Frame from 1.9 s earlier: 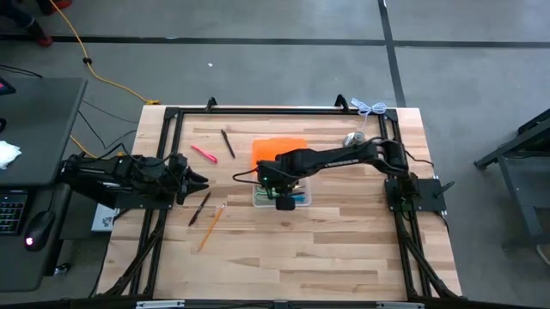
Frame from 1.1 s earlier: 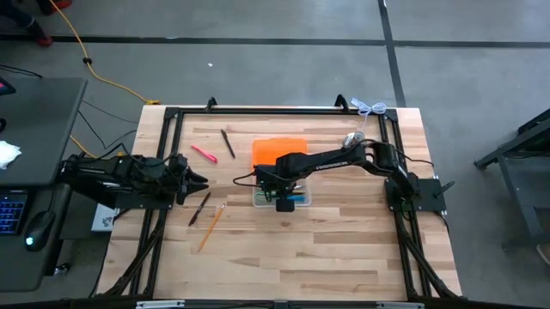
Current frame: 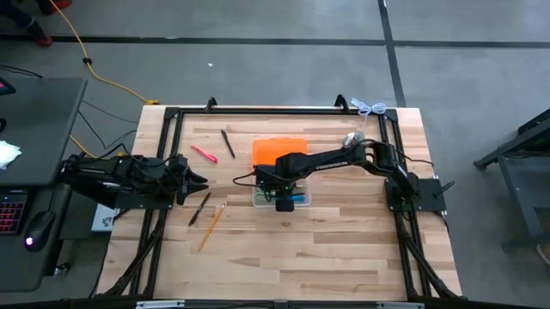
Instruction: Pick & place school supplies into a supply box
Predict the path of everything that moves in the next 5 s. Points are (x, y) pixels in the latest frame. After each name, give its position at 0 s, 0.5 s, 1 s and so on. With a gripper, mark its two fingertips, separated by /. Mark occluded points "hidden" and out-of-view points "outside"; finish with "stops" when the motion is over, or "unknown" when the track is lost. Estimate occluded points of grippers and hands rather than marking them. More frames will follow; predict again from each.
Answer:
robot's left gripper: (207, 181)/(208, 186) (207, 181)/(208, 186) (207, 181)/(208, 187) (207, 181)/(207, 187) (207, 181)/(207, 187) (207, 181)/(208, 187) (207, 179)/(208, 184) (212, 181)/(214, 186) (214, 182)/(217, 187) (210, 192)/(214, 197) (202, 200)/(207, 204)
robot's right gripper: (281, 194)/(281, 189) (280, 186)/(280, 180) (278, 173)/(278, 167) (281, 160)/(282, 155) (292, 144)/(293, 138) (308, 134)/(310, 128) (325, 135)/(328, 129) (337, 141)/(340, 136) (346, 144)/(348, 139) (350, 149)/(352, 145) (349, 160)/(351, 156)

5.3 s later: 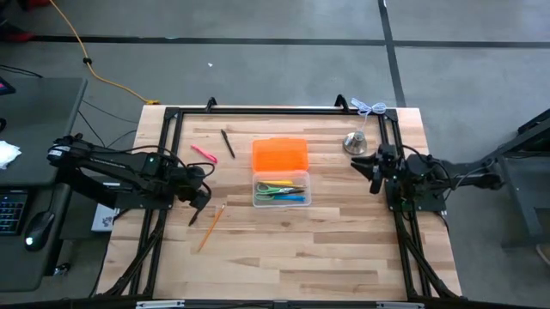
long black pen: (199, 209) (199, 209) (199, 209) (199, 209) (199, 209) (199, 209) (200, 209) (199, 209) (196, 206) (200, 197) (210, 193)
robot's left gripper: (199, 201)/(205, 205) (196, 202)/(202, 205) (197, 202)/(204, 205) (199, 200)/(206, 203) (199, 204)/(206, 208) (199, 205)/(206, 209) (199, 206)/(204, 209) (201, 208)/(201, 208) (197, 204)/(197, 205) (204, 193)/(204, 193) (209, 184)/(209, 184)

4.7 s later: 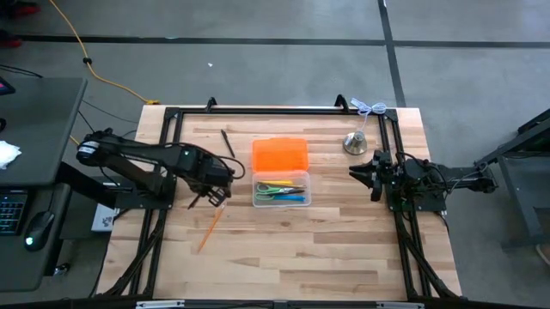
long black pen: (201, 193) (216, 192) (232, 189) (251, 176) (268, 164) (273, 165) (276, 168) (275, 175) (276, 177) (278, 179) (278, 182)
robot's left gripper: (205, 188)/(205, 188) (216, 185)/(216, 185) (235, 187)/(235, 187) (254, 172)/(254, 172) (272, 162)/(272, 163) (278, 164)/(278, 164) (276, 167)/(276, 167) (278, 175)/(278, 175) (281, 178)/(281, 178) (282, 180)/(282, 180) (286, 185)/(286, 185)

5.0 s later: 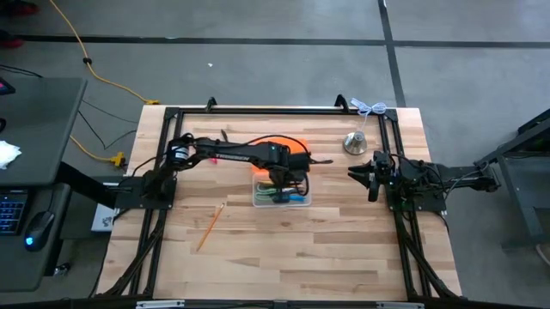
robot's left gripper: (286, 185)/(286, 185) (284, 187)/(284, 187) (283, 187)/(283, 187) (283, 186)/(283, 188) (283, 185)/(283, 191) (290, 179)/(290, 186) (284, 166)/(284, 173) (274, 158)/(275, 166) (272, 153)/(274, 161) (264, 133)/(269, 139) (248, 122)/(253, 127)

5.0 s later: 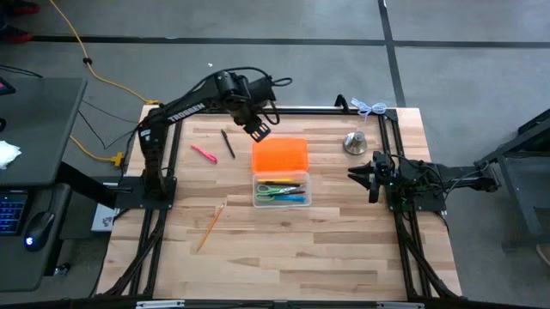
robot's left gripper: (248, 122)/(253, 127) (221, 123)/(227, 127) (204, 124)/(211, 127) (207, 126)/(214, 130) (213, 134)/(220, 136) (213, 135)/(220, 136) (219, 133)/(225, 133) (222, 134)/(228, 134) (223, 139)/(229, 139) stops

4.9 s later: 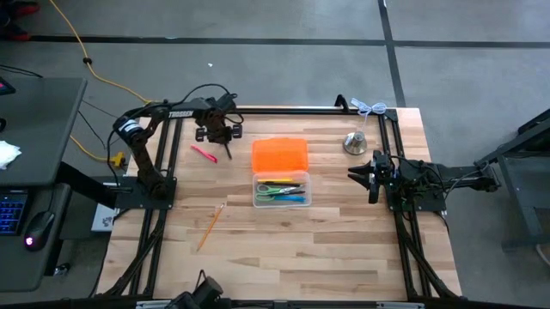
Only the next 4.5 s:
black pen: (226, 145) (225, 145) (223, 145) (224, 145) (228, 142) (229, 135) (228, 125) (226, 114) (228, 110) (236, 109)
robot's left gripper: (223, 143)/(229, 143) (222, 143)/(228, 143) (224, 143)/(225, 143) (224, 142)/(225, 142) (228, 138)/(229, 138) (228, 133)/(229, 133) (227, 116)/(228, 116) (226, 103)/(227, 103) (226, 102)/(227, 102) (235, 101)/(236, 101)

